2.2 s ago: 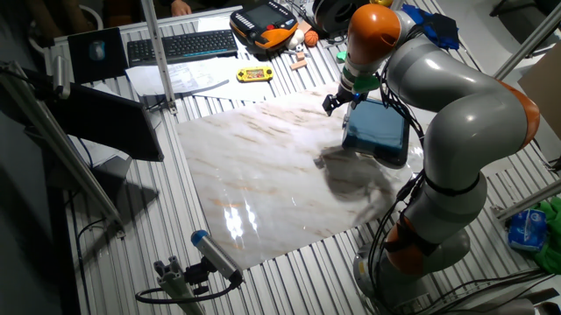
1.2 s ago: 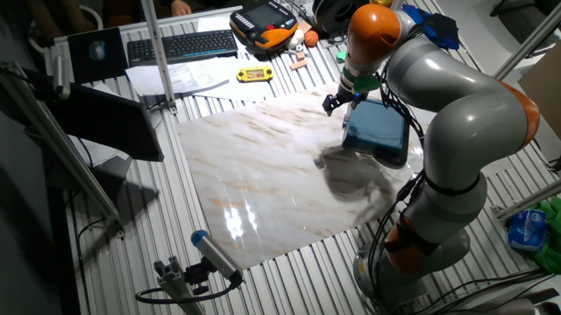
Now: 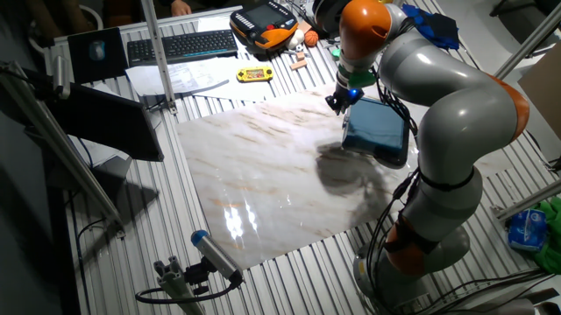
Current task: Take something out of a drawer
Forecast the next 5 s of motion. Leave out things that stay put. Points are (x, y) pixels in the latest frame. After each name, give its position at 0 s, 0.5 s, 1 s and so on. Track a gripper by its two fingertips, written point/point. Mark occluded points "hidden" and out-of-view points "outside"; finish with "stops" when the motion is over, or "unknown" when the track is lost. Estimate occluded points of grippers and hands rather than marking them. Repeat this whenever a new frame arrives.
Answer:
gripper: (336, 113)/(341, 112) (338, 113)/(338, 113) (338, 113)/(338, 113) (337, 113)/(337, 113) (335, 115)/(335, 115) (334, 118)/(334, 118) (334, 121)/(334, 121) (335, 121)/(335, 121) (335, 120)/(335, 120) (340, 116)/(340, 116) (342, 116)/(342, 116)

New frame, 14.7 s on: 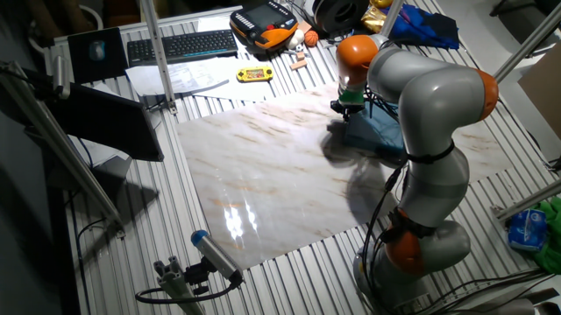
teal drawer: (374, 131) (374, 131) (373, 130) (373, 130) (371, 130) (369, 130) (367, 130) (366, 130) stops
gripper: (342, 116)/(343, 116) (342, 116)/(343, 116) (341, 116)/(342, 116) (340, 116)/(341, 116) (338, 115)/(339, 115) (337, 115)/(338, 115) (335, 115)/(336, 115) (333, 115)/(334, 115) (332, 116)/(333, 116) stops

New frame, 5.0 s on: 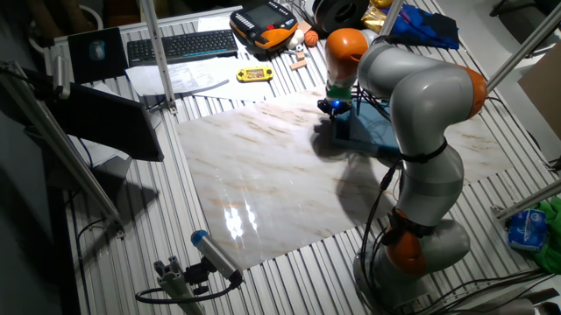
gripper: (329, 117)/(330, 117) (327, 117)/(328, 117) (325, 118)/(326, 118) (324, 118)/(325, 118) (322, 119)/(323, 119) (318, 119)/(324, 119) (315, 118)/(327, 119) (318, 117)/(325, 118) (325, 113)/(333, 113) stops

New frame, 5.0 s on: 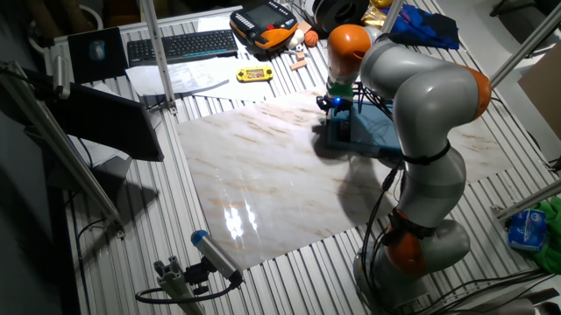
gripper: (325, 114)/(333, 114) (326, 114)/(331, 115) (328, 115)/(328, 115) (326, 115)/(326, 115) (324, 115)/(325, 115) (322, 116)/(323, 117) (321, 117)/(322, 117) stops

